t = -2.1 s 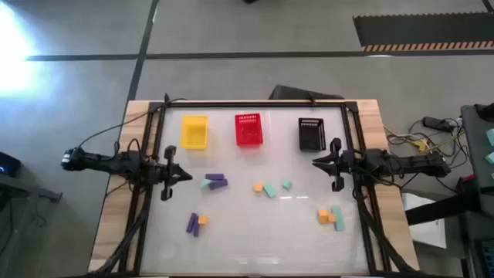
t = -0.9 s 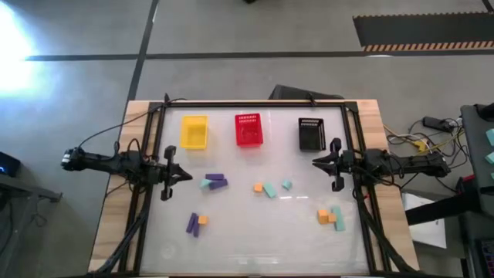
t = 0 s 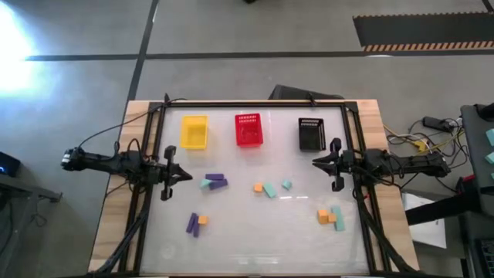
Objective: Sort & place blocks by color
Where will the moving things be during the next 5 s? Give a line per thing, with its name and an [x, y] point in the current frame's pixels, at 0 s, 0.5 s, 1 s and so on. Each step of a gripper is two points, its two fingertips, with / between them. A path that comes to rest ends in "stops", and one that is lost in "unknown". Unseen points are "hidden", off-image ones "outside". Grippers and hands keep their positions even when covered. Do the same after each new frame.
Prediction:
robot's left gripper: [194, 180]/[194, 180] [173, 167]/[173, 167] [143, 154]/[143, 154] [147, 152]/[147, 152] [195, 144]/[195, 144] [236, 163]/[236, 163] [243, 191]/[243, 191] [249, 195]/[249, 199] [260, 182]/[260, 198] [261, 179]/[261, 193] [259, 182]/[259, 191]
robot's right gripper: [311, 165]/[311, 164] [311, 161]/[311, 160] [311, 160]/[311, 159] [314, 156]/[314, 155] [326, 147]/[326, 145] [333, 142]/[333, 140] stops

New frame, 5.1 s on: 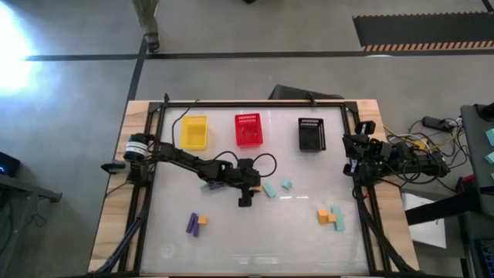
orange cube: [257, 188] [253, 183] [251, 156] [249, 124] hidden [242, 126] stops
robot's left gripper: [259, 182]/[259, 191] [257, 181]/[257, 187] [251, 137]/[253, 142] [247, 122]/[250, 127] [246, 121]/[250, 130] [252, 131]/[255, 142] [241, 159]/[242, 172] [232, 152]/[234, 165] stops
robot's right gripper: [333, 140]/[334, 138] [333, 140]/[334, 138] [334, 140]/[334, 138] [334, 139]/[334, 138] [334, 139]/[334, 137] [333, 138]/[334, 137] [326, 143]/[326, 142] [302, 149]/[302, 148] [294, 168]/[294, 167] [294, 181]/[295, 180] [289, 184]/[291, 176]

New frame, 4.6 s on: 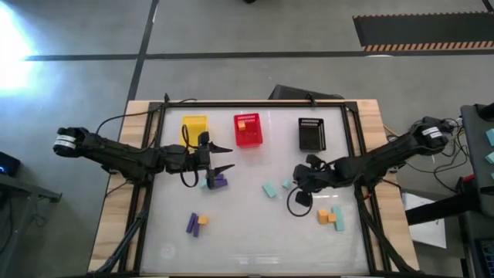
small teal cube: [286, 185] [286, 185] [286, 185] hidden hidden [304, 120] hidden hidden hidden hidden hidden
robot's left gripper: [232, 151]/[234, 163] [232, 151]/[234, 164] [232, 151]/[234, 164] [232, 151]/[234, 164] [232, 151]/[234, 164] [232, 151]/[234, 164] [232, 151]/[234, 164] [232, 151]/[234, 164] [227, 161]/[229, 171] [222, 184]/[223, 194] [223, 183]/[224, 194]
robot's right gripper: [294, 182]/[294, 181] [286, 184]/[290, 175] [285, 188]/[289, 178] [285, 186]/[287, 182] [288, 169]/[290, 165] [307, 131]/[311, 129] [306, 132]/[311, 129] [304, 132]/[310, 128] [299, 134]/[304, 130] [295, 138]/[297, 135] [292, 138]/[294, 135]

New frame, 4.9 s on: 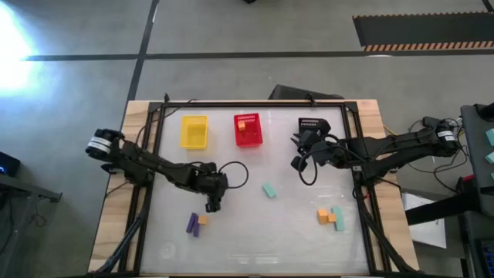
purple rectangular block: hidden hidden hidden hidden [216, 151] hidden hidden hidden hidden [201, 137] [201, 137]
robot's left gripper: [221, 185]/[222, 196] [220, 180]/[221, 191] [218, 182]/[219, 192] [218, 186]/[219, 190] [217, 163]/[218, 167] [196, 127]/[199, 129] [194, 127]/[201, 132] [207, 132]/[213, 138] [222, 153]/[225, 162] [220, 147]/[223, 157] [217, 147]/[220, 157]
robot's right gripper: [292, 138]/[294, 135] [292, 138]/[294, 136] [292, 138]/[294, 136] [292, 139]/[294, 136] [292, 139]/[294, 137] [292, 139]/[294, 137] [293, 140]/[294, 137] [291, 143]/[292, 142] [276, 174]/[277, 172] [280, 180]/[280, 179] [270, 193]/[275, 188]

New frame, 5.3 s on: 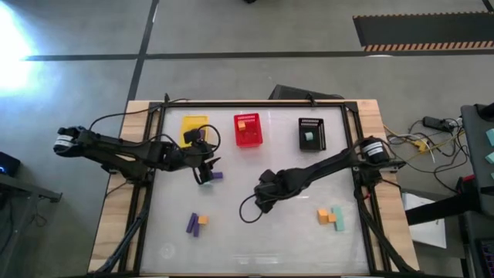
robot's left gripper: [216, 147]/[220, 157] [216, 147]/[220, 157] [216, 147]/[220, 157] [216, 148]/[219, 157] [216, 148]/[219, 157] [216, 148]/[220, 157] [216, 148]/[220, 157] [218, 150]/[221, 160] [221, 168]/[222, 177] [219, 174]/[220, 183] [218, 170]/[219, 179]
robot's right gripper: [268, 196]/[275, 189] [268, 193]/[272, 189] [266, 193]/[273, 187] [267, 189]/[270, 186] [293, 153]/[297, 150] [309, 135]/[314, 133] [306, 133]/[314, 130] [296, 136]/[304, 132] [286, 150]/[292, 145] [287, 153]/[292, 148] [288, 154]/[294, 149]

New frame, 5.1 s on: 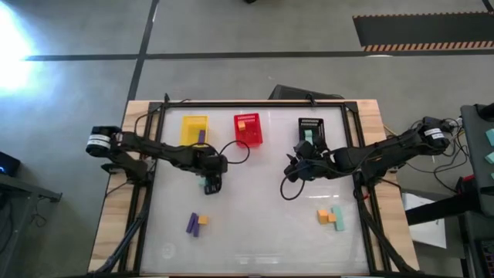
robot's left gripper: [217, 170]/[218, 179] [216, 168]/[217, 177] [217, 168]/[219, 176] [219, 170]/[220, 174] [219, 154]/[219, 158] [196, 121]/[199, 124] [194, 122]/[198, 126] [197, 131]/[202, 137] [204, 175]/[206, 183] [195, 176]/[198, 187] [198, 177]/[201, 188]

